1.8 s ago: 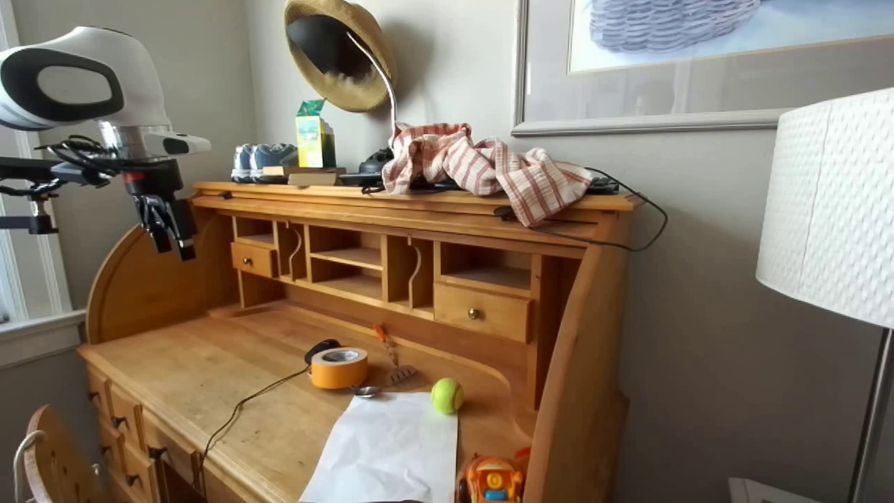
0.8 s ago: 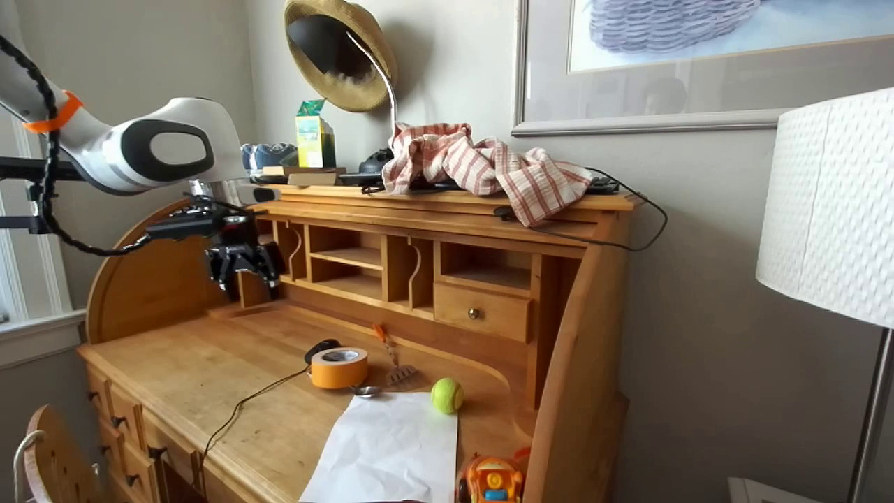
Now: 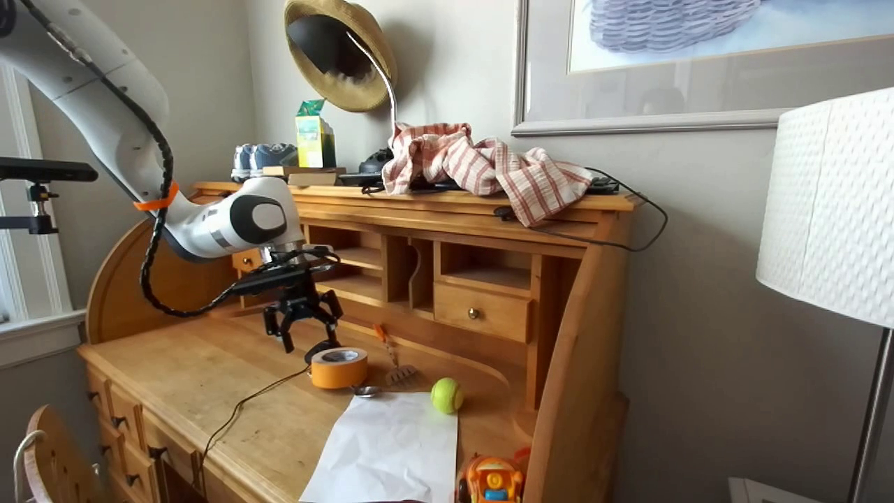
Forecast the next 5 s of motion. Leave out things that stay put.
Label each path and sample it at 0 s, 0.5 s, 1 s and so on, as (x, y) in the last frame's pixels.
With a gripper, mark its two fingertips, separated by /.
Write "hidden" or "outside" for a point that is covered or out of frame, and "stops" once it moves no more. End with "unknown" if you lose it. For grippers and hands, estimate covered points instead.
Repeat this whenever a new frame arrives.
orange tape roll: (339, 367) (339, 367) (339, 367) (342, 363) (309, 346) (268, 325) (238, 312) (227, 311) (223, 317) (214, 325) (212, 338)
gripper: (333, 342)/(294, 352) (337, 352)/(299, 361) (330, 364)/(311, 369) (330, 364)/(319, 366) (314, 328)/(305, 328) (267, 301)/(261, 296) (231, 299)/(229, 289) (228, 295)/(227, 283) (226, 301)/(226, 289) (221, 309)/(223, 297) (223, 322)/(227, 311)

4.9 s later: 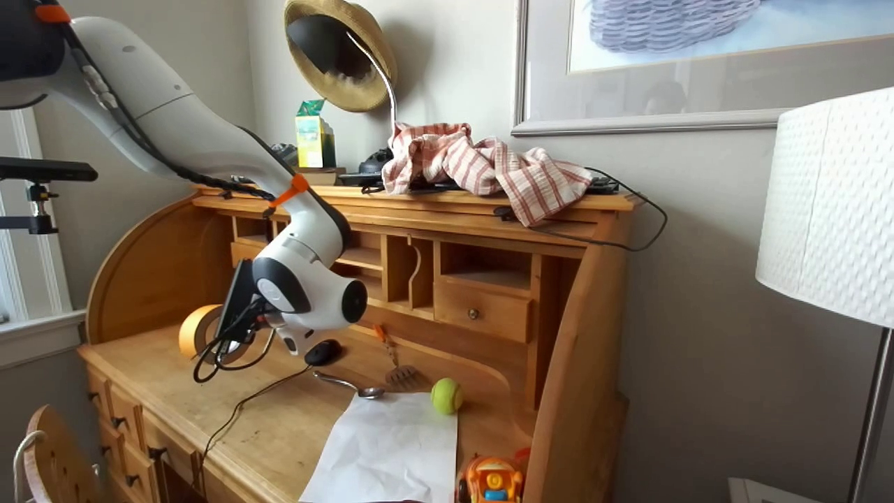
orange tape roll: (212, 335) (210, 351) (211, 361) (214, 363) (218, 366) (221, 369) (222, 366) (226, 364) (230, 358) (237, 351) (242, 345)
gripper: (223, 319)/(227, 308) (222, 337)/(227, 326) (224, 346)/(229, 336) (231, 347)/(236, 336) (234, 354)/(249, 322) (239, 356)/(255, 320) (268, 365)/(278, 330) (259, 349)/(260, 317) (234, 313)/(218, 288) (226, 259)/(192, 244) (232, 262)/(192, 251)

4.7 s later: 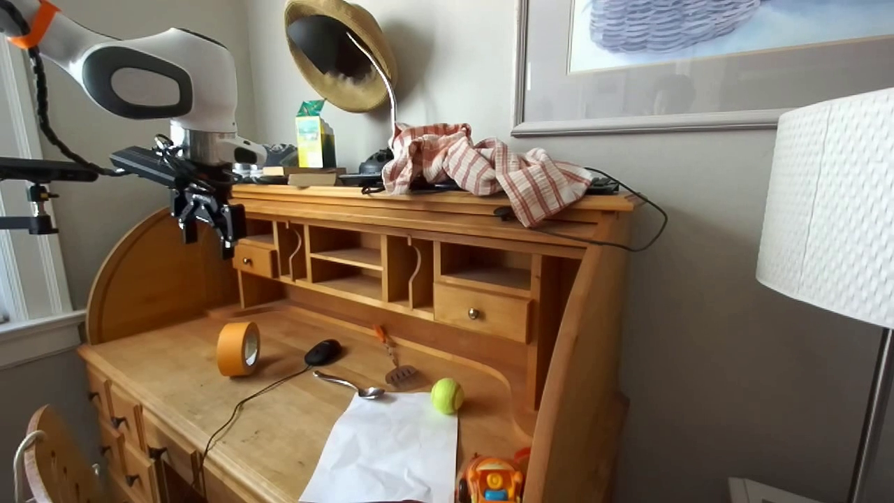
orange tape roll: (239, 349) (243, 343) (247, 338) (251, 333) (254, 327) (250, 321) (247, 314) (241, 310) (223, 319) (207, 328) (200, 340)
gripper: (227, 258)/(192, 244) (240, 267)/(198, 260) (266, 289)/(225, 289) (271, 297)/(233, 300) (273, 313)/(237, 314) (269, 322)/(251, 322) (257, 323)/(257, 323) (229, 307)/(229, 306) (202, 311)/(202, 311) (198, 324)/(198, 324) (188, 337)/(188, 337)

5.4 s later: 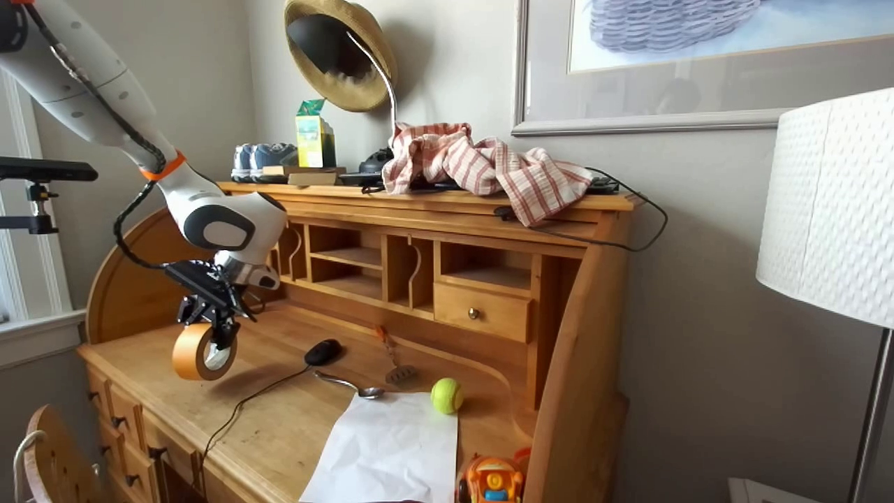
orange tape roll: (204, 351) (212, 358) (218, 360) (220, 359) (218, 361) (220, 364) stops
gripper: (193, 348)/(193, 348) (201, 354)/(199, 353) (216, 357)/(196, 344) (225, 356)/(193, 335) (212, 362)/(183, 339) (223, 366)/(196, 346) (228, 363)/(201, 348) (223, 357)/(195, 345) (212, 356)/(191, 348) (211, 356)/(187, 349) (222, 348)/(188, 342)

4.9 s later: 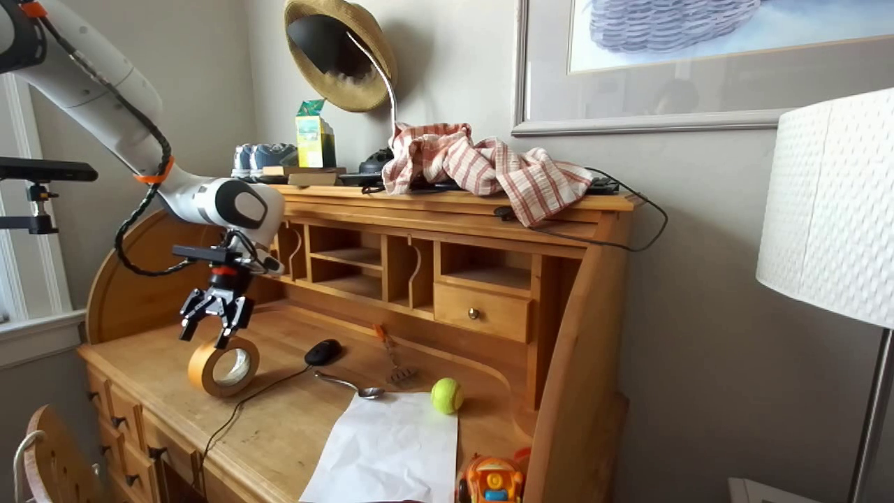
orange tape roll: (223, 366) (223, 366) (223, 366) (222, 365) (221, 365) (201, 359) (170, 354) (173, 341) (228, 326) (281, 316) (295, 320)
gripper: (220, 348)/(187, 341) (233, 347)/(199, 342) (237, 348)/(204, 343) (236, 351)/(207, 347) (231, 353)/(212, 350) (215, 346)/(196, 344) (156, 342)/(145, 339) (163, 326)/(154, 326) (261, 300)/(239, 303) (286, 306)/(262, 308) (291, 312)/(273, 312)

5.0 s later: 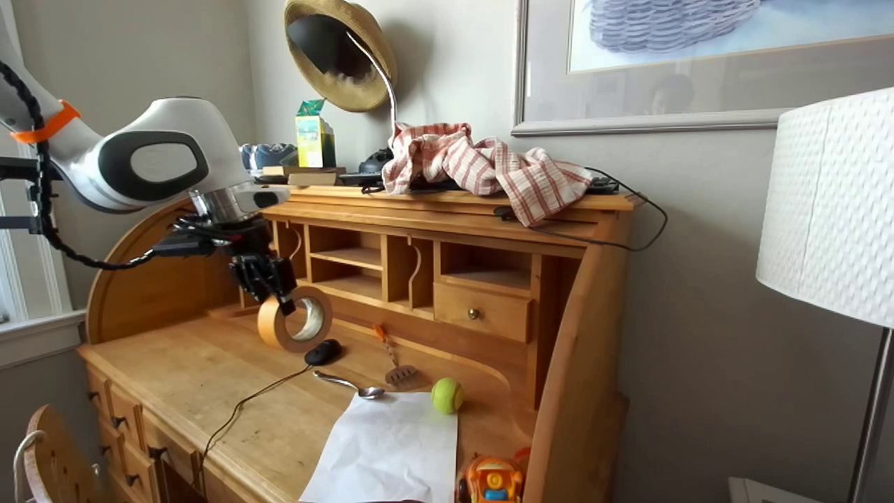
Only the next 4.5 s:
orange tape roll: (295, 320) (308, 300) (298, 289) (309, 285) (337, 271) (351, 262) (358, 261) (360, 265) (346, 293) (352, 303)
gripper: (291, 312)/(273, 312) (302, 298)/(286, 299) (289, 286)/(273, 287) (298, 285)/(284, 285) (329, 274)/(313, 273) (349, 264)/(332, 266) (351, 263)/(334, 265) (350, 273)/(334, 272) (334, 301)/(319, 299) (345, 309)/(330, 307)

